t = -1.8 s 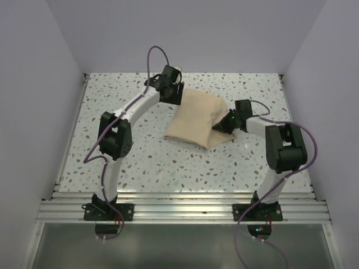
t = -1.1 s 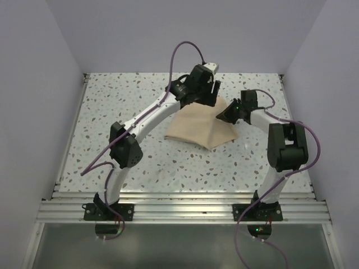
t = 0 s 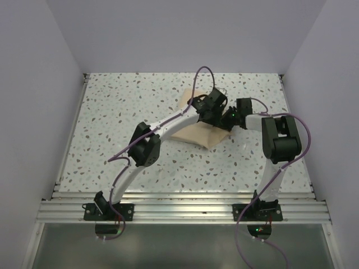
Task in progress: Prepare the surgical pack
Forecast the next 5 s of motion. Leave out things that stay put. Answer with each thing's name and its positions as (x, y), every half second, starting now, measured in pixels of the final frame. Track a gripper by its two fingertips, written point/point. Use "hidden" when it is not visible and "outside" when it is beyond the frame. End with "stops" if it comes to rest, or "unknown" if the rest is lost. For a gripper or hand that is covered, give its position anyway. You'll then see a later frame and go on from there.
folded beige cloth: (199, 118) (199, 118) (199, 118) (199, 118) (199, 118) (199, 118) (198, 118) (197, 118) (198, 119) (201, 122) (204, 124)
robot's left gripper: (208, 121)/(217, 124) (210, 123)/(216, 125) (209, 123)/(214, 125) (208, 124)/(212, 126) (208, 125)/(210, 126) (207, 124)/(209, 125) (205, 123)/(206, 124) (207, 117)/(207, 117) (207, 118)/(207, 118) (213, 127)/(213, 127) (213, 131)/(221, 137)
robot's right gripper: (213, 124)/(213, 124) (214, 126)/(214, 126) (215, 128)/(215, 128) (216, 130)/(216, 130) (217, 132)/(217, 132) (218, 132)/(218, 132) (219, 129)/(220, 130) (216, 132)/(216, 132) (215, 131)/(216, 132) (225, 127)/(226, 128) (223, 130)/(224, 131)

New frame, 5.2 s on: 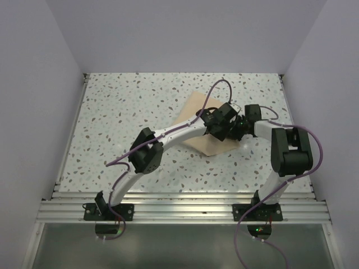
folded beige cloth: (205, 125) (205, 125) (205, 125) (205, 125) (205, 124) (204, 124) (204, 123) (204, 121) (202, 120) (199, 118) (197, 116)
robot's left gripper: (213, 130)/(222, 137) (213, 120)/(223, 127) (211, 128)/(219, 133) (211, 129)/(217, 133) (212, 131)/(213, 131) (210, 130)/(215, 133) (212, 131)/(212, 131) (212, 130)/(212, 130) (210, 125)/(211, 125) (211, 123)/(211, 123) (209, 120)/(210, 120)
robot's right gripper: (223, 135)/(223, 135) (225, 138)/(225, 138) (229, 141)/(229, 141) (229, 141)/(229, 141) (229, 142)/(229, 142) (229, 139)/(229, 139) (230, 137)/(230, 137) (227, 134)/(227, 134) (220, 136)/(220, 136) (209, 132)/(209, 132) (206, 124)/(206, 124)

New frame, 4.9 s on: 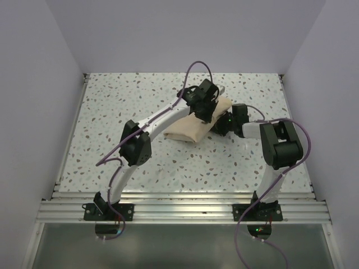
robot's left gripper: (210, 122)/(211, 122) (208, 119)/(208, 119) (204, 118)/(205, 118) (203, 117)/(204, 117) (203, 117)/(203, 117) (203, 122)/(204, 122) (208, 128)/(209, 128) (211, 126)/(212, 127) (210, 124)/(210, 124) (209, 123)/(209, 123) (207, 121)/(207, 122)
robot's right gripper: (207, 127)/(207, 127) (205, 121)/(205, 121) (201, 123)/(201, 123) (212, 126)/(212, 126) (204, 127)/(204, 127) (200, 129)/(200, 129) (202, 132)/(202, 132) (212, 141)/(212, 141) (222, 131)/(222, 131) (214, 124)/(214, 125) (210, 125)/(210, 125)

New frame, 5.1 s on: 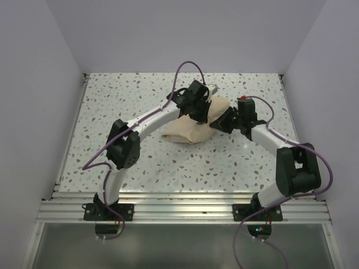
folded beige cloth: (196, 118) (196, 118) (196, 118) (196, 118) (197, 118) (197, 120) (198, 122) (199, 128) (200, 137) (203, 144) (203, 144)
robot's left gripper: (207, 121)/(207, 122) (207, 121)/(207, 121) (207, 121)/(207, 121) (207, 121)/(207, 121) (208, 123)/(208, 123) (210, 126)/(210, 126) (211, 128)/(211, 129) (209, 134)/(209, 134) (208, 145)/(208, 146) (210, 155)/(213, 159) (204, 148)/(212, 156)
robot's right gripper: (210, 125)/(210, 125) (210, 127)/(210, 128) (207, 133)/(207, 133) (202, 136)/(202, 136) (205, 130)/(205, 130) (207, 129)/(207, 129) (208, 129)/(208, 129) (210, 128)/(210, 128) (221, 124)/(221, 124) (233, 117)/(233, 117) (234, 115)/(237, 119)

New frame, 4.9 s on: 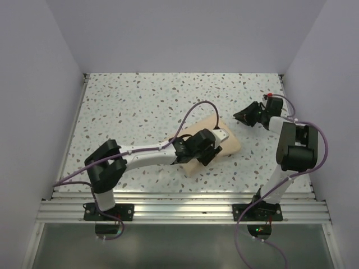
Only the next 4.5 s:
robot's left gripper: (206, 151)/(212, 159) (182, 151)/(194, 156) (182, 166)/(193, 167) (182, 167)/(192, 167) (184, 171)/(188, 170) (186, 171)/(186, 171) (185, 172)/(185, 172) (169, 169)/(180, 169) (145, 131)/(165, 129) (128, 124)/(150, 122)
robot's right gripper: (234, 115)/(235, 117) (233, 128)/(238, 134) (234, 141)/(236, 142) (235, 143)/(235, 143) (234, 142)/(234, 142) (234, 143)/(234, 143) (233, 142)/(234, 142) (236, 129)/(246, 139) (242, 121)/(255, 130) (251, 124)/(268, 130)

